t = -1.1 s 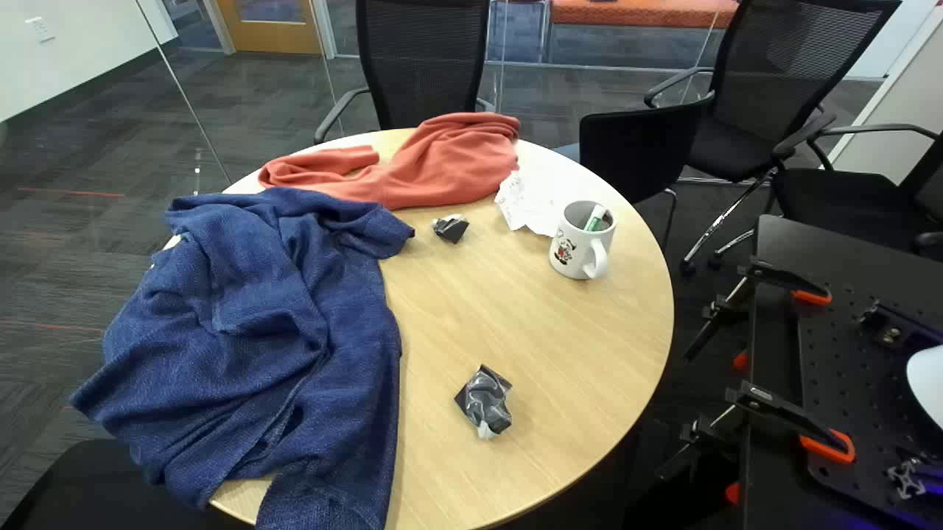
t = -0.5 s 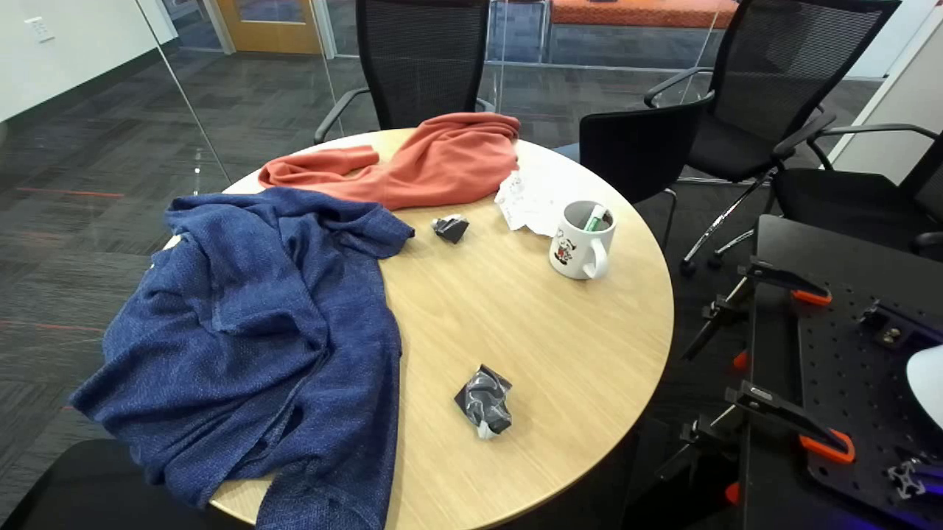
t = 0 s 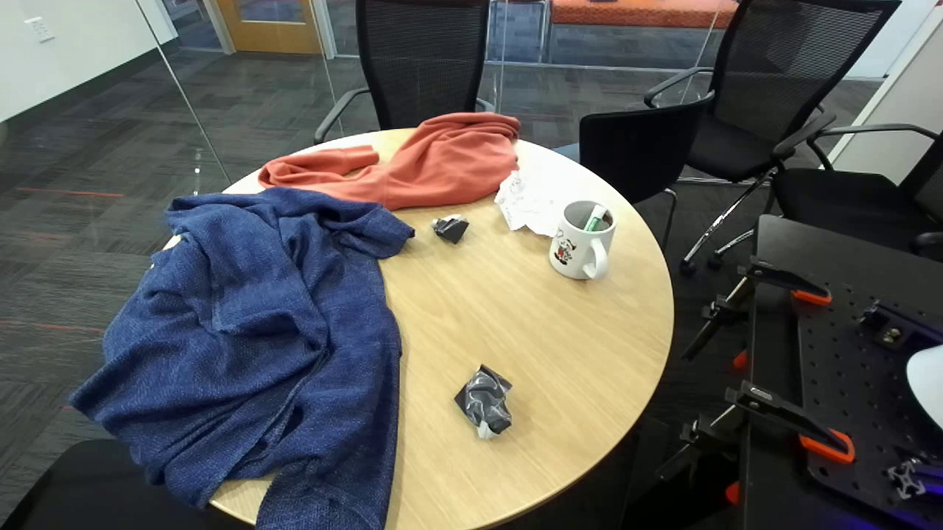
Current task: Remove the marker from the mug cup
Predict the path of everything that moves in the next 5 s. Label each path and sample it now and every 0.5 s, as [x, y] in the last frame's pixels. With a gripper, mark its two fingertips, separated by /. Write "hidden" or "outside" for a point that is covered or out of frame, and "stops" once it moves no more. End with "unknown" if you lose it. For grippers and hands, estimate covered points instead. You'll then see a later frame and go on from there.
gripper: outside outside [687, 71]/[612, 78] [683, 89]/[608, 97] [671, 117]/[595, 116] [647, 166]/[580, 153] [643, 192]/[583, 176] [614, 201]/[583, 193] [608, 209]/[580, 202] [601, 216]/[576, 209] [601, 221]/[577, 214]

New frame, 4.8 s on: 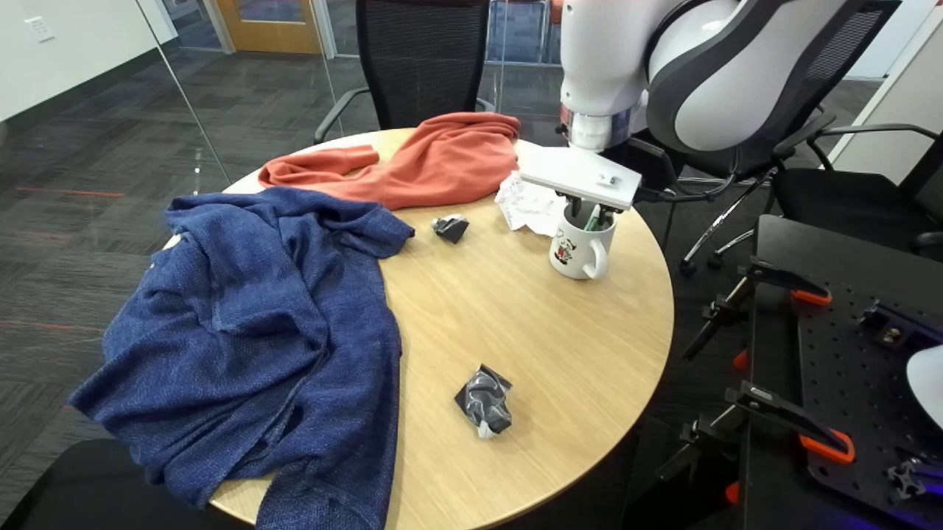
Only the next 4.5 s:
green marker: [586, 234] [584, 235] [582, 235] [581, 207] [576, 158] [553, 147] [522, 194] [501, 252] [493, 286] [497, 304]
gripper: [600, 219]/[576, 212] [602, 223]/[578, 216] [593, 223]/[583, 220] [591, 196]/[580, 193] [595, 136]/[583, 131] [571, 122]/[557, 116] [532, 179]/[518, 173] [510, 238]/[496, 235] [502, 268]/[489, 266] [507, 283]/[495, 281]

